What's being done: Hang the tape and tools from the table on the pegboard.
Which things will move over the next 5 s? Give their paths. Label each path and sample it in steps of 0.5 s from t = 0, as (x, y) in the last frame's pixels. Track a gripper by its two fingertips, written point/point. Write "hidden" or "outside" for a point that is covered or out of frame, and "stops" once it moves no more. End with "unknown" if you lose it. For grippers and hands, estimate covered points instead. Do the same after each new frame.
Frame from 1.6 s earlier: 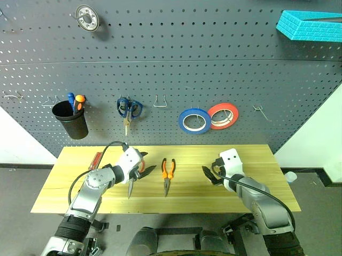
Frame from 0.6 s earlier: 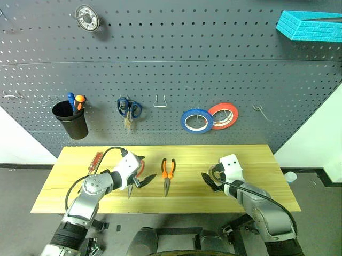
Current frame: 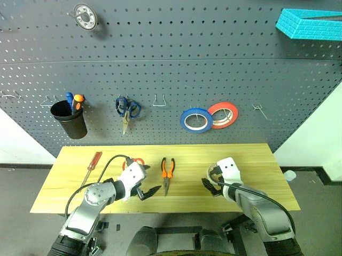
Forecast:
white tape roll: (217, 173) (219, 168) (220, 164) (221, 162) (221, 162) (221, 160) (221, 159) (222, 160) (223, 164) (233, 155) (251, 140)
orange and black pliers: (167, 175) (167, 169) (167, 164) (167, 163) (168, 162) (167, 161) (167, 160) (168, 160) (170, 162) (171, 170) (167, 175)
red-handled scissors: (133, 175) (132, 169) (131, 163) (130, 162) (130, 162) (130, 160) (129, 160) (130, 160) (134, 160) (134, 169) (131, 175)
left gripper: (151, 166)/(162, 186) (151, 170)/(163, 189) (151, 174)/(164, 193) (152, 171)/(166, 190) (154, 170)/(169, 189) (155, 172)/(170, 192) (156, 172)/(171, 192) (156, 166)/(172, 187) (158, 150)/(174, 170) (168, 143)/(182, 163) (179, 136)/(192, 159)
right gripper: (201, 178)/(219, 170) (204, 177)/(222, 169) (207, 177)/(225, 169) (207, 173)/(226, 165) (199, 168)/(218, 161) (200, 169)/(218, 161) (202, 168)/(217, 161) (208, 160)/(214, 158) (212, 164)/(216, 161) (221, 159)/(226, 156) (236, 143)/(241, 141)

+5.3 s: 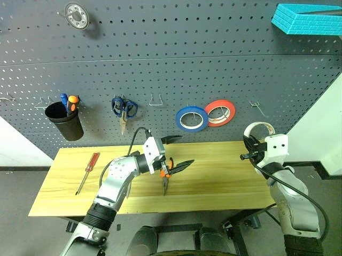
white tape roll: (259, 134) (261, 118) (254, 114) (254, 115) (253, 116) (253, 116) (255, 118) (257, 120) (258, 120) (259, 119) (262, 121)
red-handled scissors: (130, 175) hidden (131, 175) (131, 175) (133, 175) (135, 174) stops
left gripper: (183, 136)/(194, 160) (184, 129)/(198, 152) (182, 128)/(195, 151) (181, 127)/(194, 150) (173, 126)/(188, 149) (165, 126)/(181, 147) (163, 126)/(179, 147) (165, 127)/(181, 147) (167, 128)/(183, 149) stops
right gripper: (243, 136)/(248, 134) (244, 120)/(250, 118) (238, 116)/(245, 115) (238, 118)/(245, 116) (233, 119)/(247, 116) (228, 121)/(249, 115) (225, 125)/(252, 119) (228, 131)/(253, 124) (228, 130)/(253, 124) (228, 126)/(253, 122) (234, 122)/(259, 118)

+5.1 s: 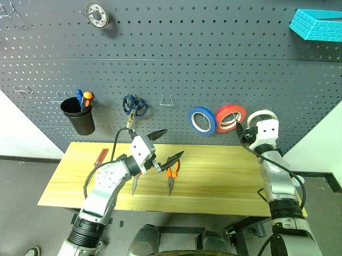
white tape roll: (262, 121) (269, 123) (268, 121) (272, 120) (273, 114) (275, 108) (279, 105) (282, 104) (282, 102) (285, 101) (289, 101)
orange and black pliers: (172, 175) (172, 175) (171, 174) (170, 172) (170, 167) (169, 162) (169, 160) stops
red-handled scissors: (137, 173) (138, 173) (136, 172) (135, 171) (133, 165) (132, 161) (131, 159) (131, 158) (130, 157) stops
left gripper: (168, 130)/(184, 151) (167, 131)/(184, 151) (155, 147)/(171, 165) (139, 167)/(156, 182) (123, 175)/(142, 188) (119, 168)/(140, 183) (120, 170)/(141, 185) (123, 172)/(143, 187) (125, 173)/(145, 188) stops
right gripper: (236, 121)/(261, 117) (241, 127)/(263, 122) (219, 145)/(240, 139) (190, 166)/(209, 157) (166, 163)/(184, 154) (161, 165)/(180, 156) (162, 167)/(182, 158) (155, 162)/(178, 154) (150, 157)/(174, 151) (163, 161)/(182, 156) (161, 161)/(176, 158)

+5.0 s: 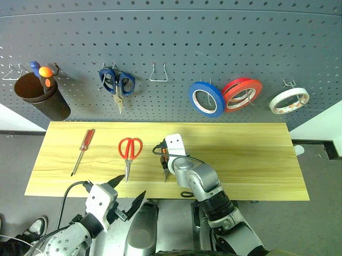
white tape roll: (289, 101) (292, 100) (293, 96) (295, 94) (300, 94) (298, 95) (293, 106) (279, 114) (271, 118) stops
orange and black pliers: (168, 158) (168, 157) (168, 154) (167, 154) (162, 157) (163, 158) (175, 142) (176, 118) (168, 83) (158, 70) (153, 68)
red-handled scissors: (129, 156) (129, 155) (128, 152) (128, 150) (128, 150) (129, 150) (133, 154) (135, 163) (135, 168) stops
left gripper: (125, 175)/(146, 190) (126, 180)/(147, 196) (124, 185)/(148, 201) (125, 191)/(148, 207) (127, 185)/(150, 200) (130, 173)/(152, 189) (135, 156)/(154, 172) (137, 145)/(156, 161) (139, 139)/(158, 154) (139, 136)/(160, 151) (139, 135)/(160, 150)
right gripper: (161, 161)/(176, 158) (162, 162)/(171, 160) (162, 161)/(170, 160) (161, 161)/(169, 159) (158, 164)/(166, 162) (159, 165)/(167, 163) (170, 149)/(180, 145) (168, 127)/(183, 119) (158, 94)/(177, 83) (149, 81)/(167, 72) (146, 79)/(160, 72)

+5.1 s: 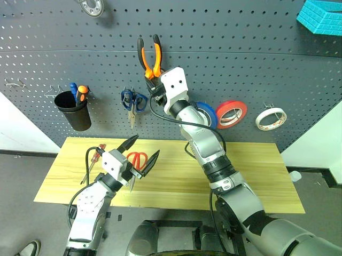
white tape roll: (271, 119) (267, 118) (268, 117) (268, 115) (269, 112) (270, 110) (273, 109) (275, 110) (275, 110) (273, 112) (272, 114)
orange and black pliers: (152, 68) (154, 69) (156, 67) (157, 70) (157, 77) (158, 83) (159, 83) (159, 83) (159, 83) (161, 84) (165, 85)
left gripper: (138, 134)/(160, 150) (138, 135)/(159, 150) (137, 136)/(159, 151) (137, 136)/(159, 152) (136, 137)/(159, 153) (135, 137)/(158, 153) (136, 136)/(158, 152) (138, 134)/(160, 150) (136, 137)/(159, 153) (126, 155)/(150, 165) (115, 161)/(141, 166)
right gripper: (146, 79)/(159, 72) (148, 79)/(161, 73) (150, 77)/(163, 72) (149, 78)/(164, 74) (145, 82)/(166, 77) (140, 85)/(168, 79) (145, 92)/(171, 85) (152, 102)/(175, 91) (164, 117)/(185, 105) (181, 146)/(196, 132) (183, 156)/(196, 139)

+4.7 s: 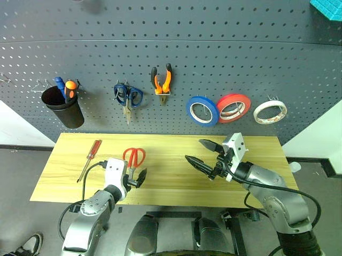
white tape roll: (270, 112) (274, 116) (275, 117) (276, 118) (277, 118) (273, 117) (269, 116) (265, 115) (269, 115) (273, 116) (280, 123)
orange and black pliers: (162, 85) (168, 86) (170, 86) (171, 87) (171, 88) (169, 89) (164, 90) (162, 90) (163, 89) (166, 88) (175, 91)
red-handled scissors: (133, 165) (135, 165) (136, 164) (137, 164) (138, 164) (138, 166) (137, 167) (137, 167) (138, 165) (141, 158) (136, 141)
left gripper: (122, 160)/(147, 168) (110, 162)/(137, 165) (114, 165)/(140, 168) (119, 168)/(142, 171) (121, 170)/(144, 173) (124, 171)/(142, 173) (129, 172)/(139, 173) (133, 172)/(138, 172) (134, 169)/(138, 170) (136, 163)/(141, 164) (130, 144)/(136, 146)
right gripper: (185, 155)/(199, 140) (182, 157)/(194, 138) (182, 157)/(194, 138) (181, 157)/(194, 138) (181, 156)/(195, 138) (183, 156)/(196, 137) (183, 154)/(197, 136) (184, 152)/(199, 135) (185, 152)/(200, 135) (185, 151)/(201, 135) (184, 148)/(199, 131)

